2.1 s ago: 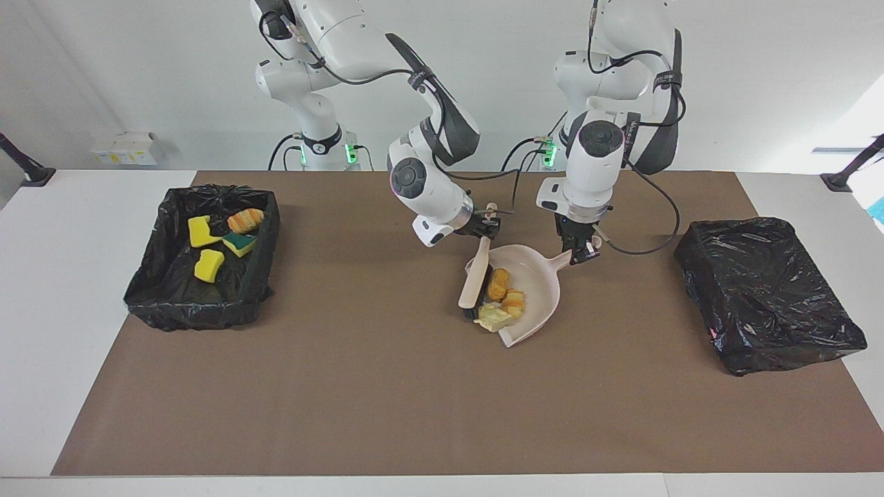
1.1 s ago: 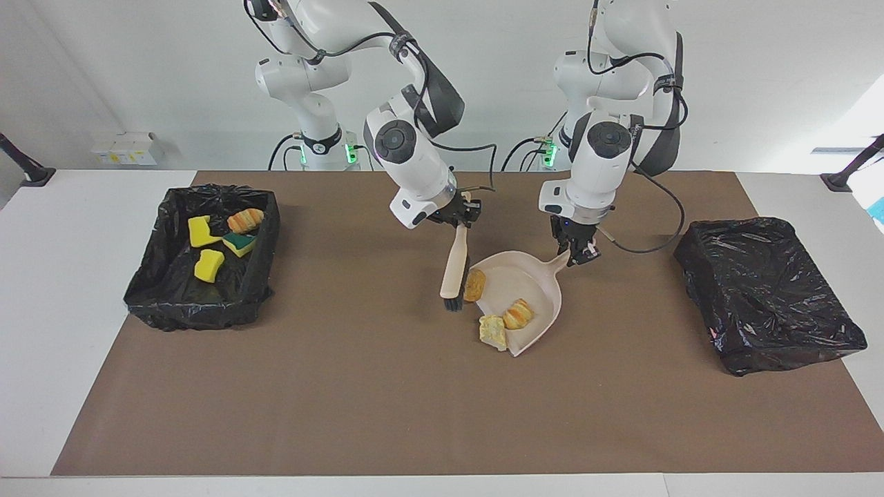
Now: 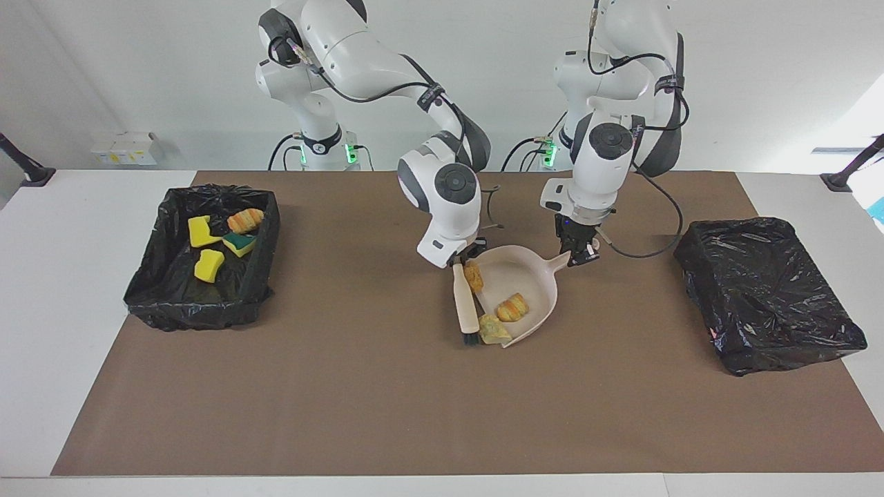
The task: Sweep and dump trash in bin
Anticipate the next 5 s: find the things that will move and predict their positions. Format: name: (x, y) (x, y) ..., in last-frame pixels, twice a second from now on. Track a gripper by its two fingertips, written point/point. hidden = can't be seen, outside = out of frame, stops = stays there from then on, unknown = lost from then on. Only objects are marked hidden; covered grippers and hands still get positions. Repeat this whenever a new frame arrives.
beige hand brush: (466, 302) (493, 280) (480, 271) (461, 241) (461, 210) (471, 201) stops
beige dustpan: (514, 291) (514, 291) (519, 295) (538, 301) (585, 290) (683, 275) (796, 258) (819, 237) (824, 228) (835, 232) (847, 236)
brown bread roll: (472, 277) (501, 267) (503, 273) (519, 279) (562, 269) (652, 257) (758, 244) (778, 231) (775, 224) (768, 236) (760, 249)
striped croissant: (511, 308) (530, 297) (536, 300) (558, 302) (605, 288) (700, 270) (809, 252) (839, 235) (790, 252) (785, 266) (785, 279)
pale yellow food scrap: (493, 329) (519, 315) (523, 317) (549, 323) (603, 312) (706, 297) (823, 279) (844, 261) (764, 272) (756, 273) (756, 273)
robot's left gripper: (565, 255)/(572, 265) (565, 256)/(572, 266) (567, 256)/(575, 266) (575, 258)/(584, 267) (622, 233)/(635, 242) (708, 212)/(723, 219) (816, 190)/(834, 196) (858, 169)/(877, 174) (874, 160)/outside (881, 166)/outside outside
robot's right gripper: (452, 264)/(462, 263) (473, 247)/(483, 245) (461, 236)/(471, 233) (442, 206)/(453, 205) (453, 177)/(463, 176) (464, 175)/(473, 175) (447, 179)/(480, 179) (395, 206)/(434, 200) (324, 230)/(366, 222) (234, 235)/(283, 231) (194, 205)/(244, 204)

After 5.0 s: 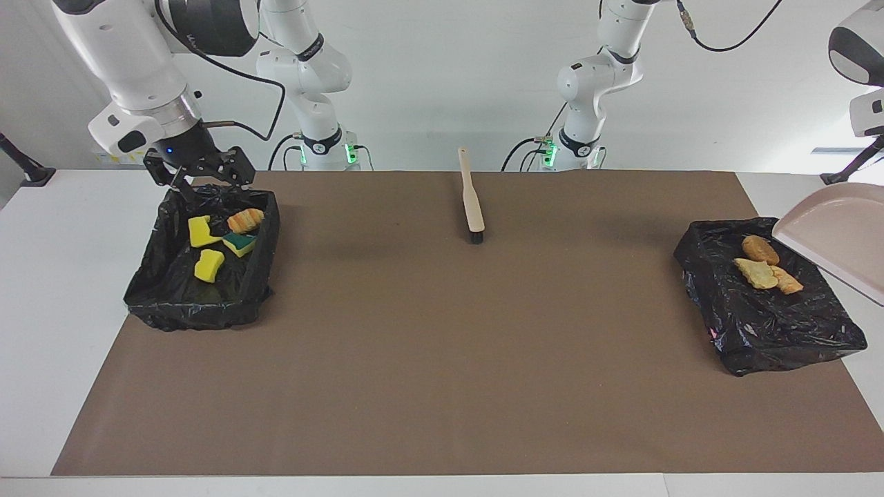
beige dustpan: (848, 236) (781, 247) (673, 271) (560, 295) (489, 314) (479, 314) (475, 312) stops
robot's left gripper: outside (836, 164)/(857, 171) (684, 197)/(702, 201) (560, 224)/(575, 227) (487, 253)/(501, 254) (477, 254)/(490, 256) (470, 253)/(483, 255) (465, 252)/(480, 253) (459, 249)/(496, 251) (520, 259)/(560, 258) (601, 222)/(644, 223)

